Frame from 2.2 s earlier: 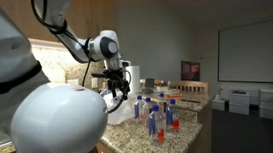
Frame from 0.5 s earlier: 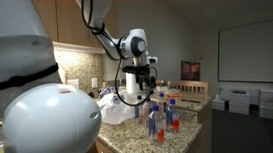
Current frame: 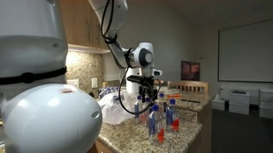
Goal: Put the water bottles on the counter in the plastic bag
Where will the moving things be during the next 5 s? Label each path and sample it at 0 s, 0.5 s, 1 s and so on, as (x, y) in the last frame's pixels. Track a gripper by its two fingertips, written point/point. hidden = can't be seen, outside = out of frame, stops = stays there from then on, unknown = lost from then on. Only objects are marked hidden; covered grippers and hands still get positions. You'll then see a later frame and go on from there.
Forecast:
blue-capped water bottle: (147, 112) (147, 111) (152, 101) (158, 92) (149, 91) (137, 92) (131, 96) (125, 101) stops
gripper: (152, 106)/(144, 103) (151, 103)/(147, 101) (152, 101)/(149, 100) (161, 84)/(158, 83) (151, 75)/(148, 73) (138, 85)/(136, 83) (134, 85)/(132, 83) (143, 85)/(139, 82) (145, 90)/(137, 84) (145, 97)/(136, 92) (146, 96)/(137, 92)

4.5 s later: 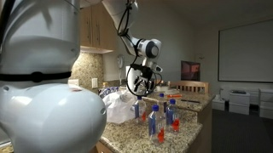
blue-capped water bottle: (140, 110) (140, 110) (140, 110) (139, 110) (139, 110) (139, 110) (138, 110) (138, 109) (137, 109) (138, 108) (136, 107)
gripper: (145, 97)/(136, 92) (146, 96)/(137, 92) (150, 96)/(141, 92) (141, 105)/(132, 100) (145, 101)/(137, 99) (138, 100)/(135, 99) (137, 102)/(136, 101) (138, 101)/(132, 99) (140, 100)/(132, 99) (139, 99)/(135, 98) (145, 94)/(141, 93)

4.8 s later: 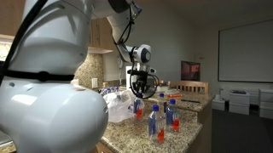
blue-capped water bottle: (139, 107) (132, 106) (125, 106) (119, 104) (119, 103) (125, 107) (130, 109) (133, 109) (135, 109) stops
gripper: (141, 98)/(137, 97) (146, 87)/(142, 86) (135, 97)/(132, 94) (118, 104)/(116, 101) (114, 102)/(111, 97) (124, 97)/(116, 90) (131, 101)/(122, 94) (136, 99)/(127, 94) (145, 106)/(137, 100) (145, 113)/(138, 106) (147, 116)/(141, 109)

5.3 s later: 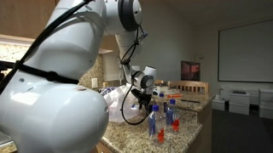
white plastic bag: (120, 105) (118, 103) (114, 101) (115, 104) (117, 106) (121, 107) (120, 110) (120, 113) stops
blue-capped water bottle: (125, 108) hidden hidden hidden hidden (119, 118) hidden hidden hidden hidden hidden
blue-capped water bottle: (135, 109) (128, 108) (120, 106) hidden hidden hidden hidden hidden hidden hidden hidden
gripper: (146, 116)/(141, 110) (140, 114)/(134, 108) (129, 107)/(122, 102) (119, 111)/(111, 106) (125, 104)/(115, 99) (138, 97)/(128, 93) (134, 105)/(122, 100) (144, 110)/(132, 106) (154, 103)/(143, 99) (160, 93)/(149, 90) (164, 93)/(154, 90)

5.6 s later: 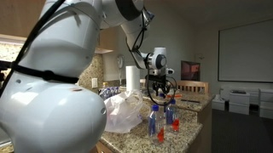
white plastic bag: (121, 113) (121, 113) (121, 113) (120, 113) (120, 113) (119, 112) (114, 110) (115, 119) stops
blue-capped water bottle: hidden hidden hidden hidden hidden hidden (112, 124) (111, 133) stops
blue-capped water bottle: (162, 106) (160, 106) (152, 104) (144, 102) (136, 101) (119, 106) (112, 101) (111, 121) (111, 126) stops
blue-capped water bottle: (156, 125) (156, 125) (156, 125) (156, 125) (156, 125) (149, 123) (147, 129) stops
gripper: (164, 98)/(157, 96) (164, 98)/(160, 97) (161, 96)/(157, 94) (162, 87)/(159, 85) (149, 96)/(146, 92) (130, 102)/(128, 97) (121, 101)/(120, 96) (125, 101)/(123, 92) (128, 101)/(125, 89) (129, 99)/(124, 87) (122, 102)/(115, 91)

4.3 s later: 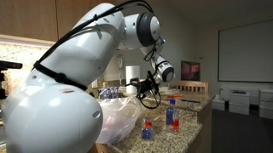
white plastic bag: (116, 120) (117, 119) (117, 120) (117, 120) (117, 119) (116, 115) (117, 108) (119, 106) (121, 105) (122, 106) (122, 106)
blue-capped water bottle: (111, 134) (111, 134) (111, 134) (112, 134) (112, 134) (113, 127) (117, 119) (119, 116) stops
blue-capped water bottle: (111, 126) (111, 126) (111, 126) (111, 126) (111, 125) (112, 119) hidden (116, 105) (115, 103) stops
gripper: (130, 99)/(125, 87) (125, 101)/(118, 90) (119, 104)/(112, 95) (117, 101)/(114, 98) (113, 98)/(113, 98) (115, 94)/(115, 94) (117, 90)/(117, 90) (126, 89)/(126, 89) (120, 89)/(120, 89) (119, 89)/(115, 85) (133, 90)/(126, 83)

